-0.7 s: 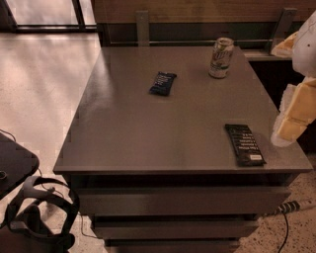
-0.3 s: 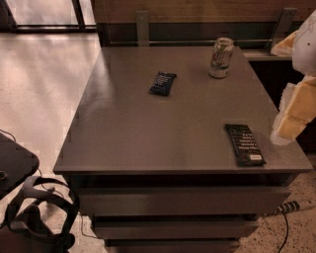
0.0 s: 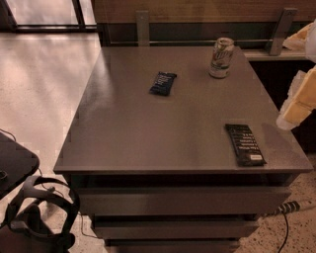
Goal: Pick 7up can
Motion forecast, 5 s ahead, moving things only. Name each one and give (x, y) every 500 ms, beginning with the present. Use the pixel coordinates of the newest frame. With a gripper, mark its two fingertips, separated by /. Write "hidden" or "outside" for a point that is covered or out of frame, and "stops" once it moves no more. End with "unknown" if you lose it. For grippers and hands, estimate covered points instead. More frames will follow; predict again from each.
robot gripper: (282, 125)/(284, 44) (285, 103)/(307, 33) (276, 88)/(305, 32) (261, 76)/(291, 36) (253, 71)/(283, 38) (247, 68)/(277, 38) (238, 66)/(268, 40) (228, 66)/(258, 41) (218, 68)/(248, 43) (211, 68)/(237, 46) (208, 63)/(228, 48)

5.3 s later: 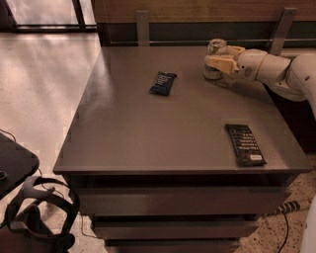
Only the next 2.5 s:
7up can: (215, 59) (213, 60) (212, 60) (213, 56) (219, 47) (228, 35)
robot gripper: (206, 60)/(221, 49) (205, 59)/(219, 49) (204, 59)/(218, 49) (205, 56)/(219, 46) (211, 48)/(225, 37) (220, 36)/(234, 23)

